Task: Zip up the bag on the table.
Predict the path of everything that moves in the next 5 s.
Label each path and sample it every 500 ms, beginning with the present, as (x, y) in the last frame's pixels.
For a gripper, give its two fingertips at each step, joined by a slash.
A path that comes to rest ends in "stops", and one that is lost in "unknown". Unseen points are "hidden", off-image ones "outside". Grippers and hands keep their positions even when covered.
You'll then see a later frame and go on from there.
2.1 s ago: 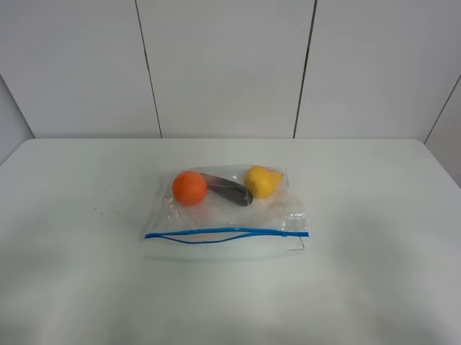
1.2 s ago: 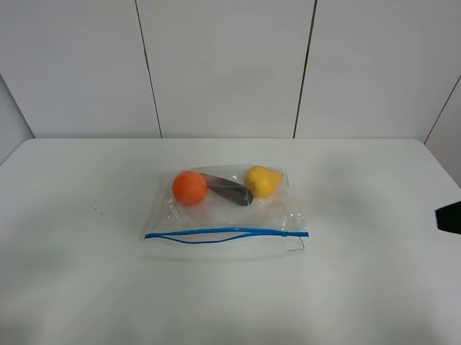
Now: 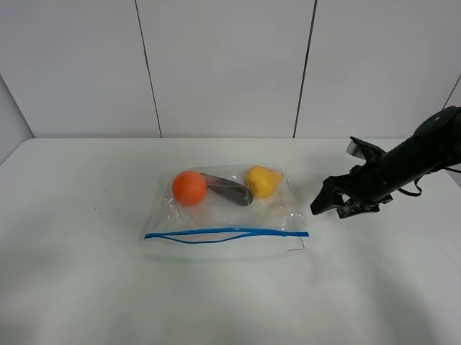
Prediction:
clear zip bag with blue zipper: (226, 206) (226, 206) (226, 206) (226, 206) (227, 208) (226, 198) (224, 186) (223, 179) stops
orange: (189, 188) (189, 188) (189, 188) (190, 188) (191, 188) (193, 180) (196, 173) (197, 169) stops
dark purple eggplant: (227, 189) (227, 189) (227, 189) (227, 189) (228, 190) (230, 186) (231, 183) stops
right gripper: (313, 213)/(340, 217) (291, 224)/(310, 231) (285, 222)/(300, 230) (287, 224)/(294, 229) (287, 231)/(290, 234) (283, 211)/(285, 214) (278, 188)/(279, 193) (276, 176)/(276, 181) (275, 173)/(276, 177) stops

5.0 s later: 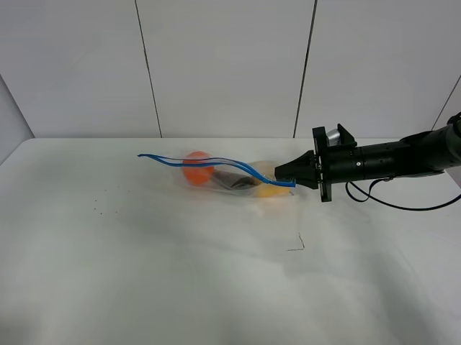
left gripper: outside (58, 139)/(27, 96) (171, 163)/(149, 124) (234, 180)/(219, 141) (264, 190)/(253, 151) (266, 189)/(259, 156) (266, 185)/(263, 162) (266, 179)/(264, 173) (265, 178)/(264, 174) (249, 175)/(248, 171) (231, 172)/(230, 168)

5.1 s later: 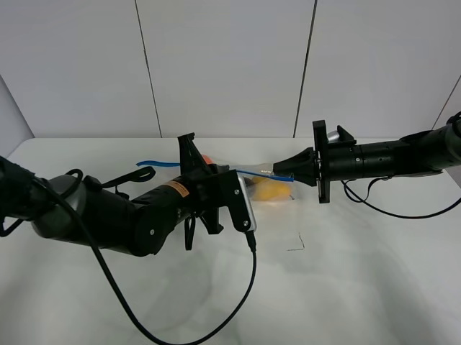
left gripper: (228, 171)/(228, 167) (201, 167)/(200, 164) (175, 163)/(174, 160) (157, 159)/(155, 156) (147, 160)/(145, 155) (133, 166)/(126, 151) (125, 180)/(114, 158) (132, 188)/(126, 170) (127, 179)/(117, 164) (100, 182)/(62, 181) (71, 201)/(26, 201)

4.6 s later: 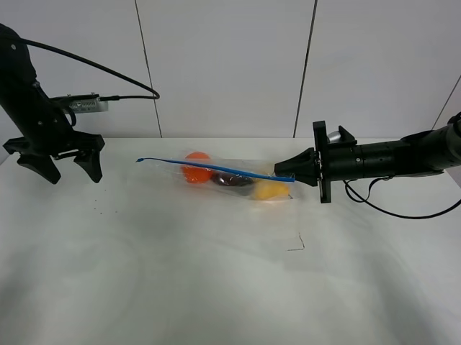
clear zip bag with blue zipper: (223, 176) (223, 176) (223, 176) (223, 176) (223, 177) (222, 180) (221, 198) (220, 210) stops
orange: (197, 167) (197, 167) (197, 167) (197, 167) (197, 168) (197, 170) (194, 177) (193, 181) stops
dark purple eggplant: (230, 179) (230, 179) (230, 179) (230, 179) (231, 180) (231, 182) (231, 189) (230, 194) stops
yellow pear: (270, 187) (270, 187) (270, 187) (270, 187) (270, 187) (270, 187) (269, 193) (268, 198) stops
left gripper: (97, 182)/(55, 183) (68, 203)/(22, 204) (48, 218)/(0, 218) outside outside outside outside outside outside outside outside
right gripper: (274, 168)/(275, 172) (274, 168)/(275, 172) (274, 168)/(275, 172) (274, 168)/(275, 172) (274, 169)/(275, 173) (274, 170)/(276, 177) (277, 171)/(295, 196) (316, 168)/(354, 177) (343, 167)/(388, 167) (366, 180)/(416, 181) (408, 249)/(451, 249)

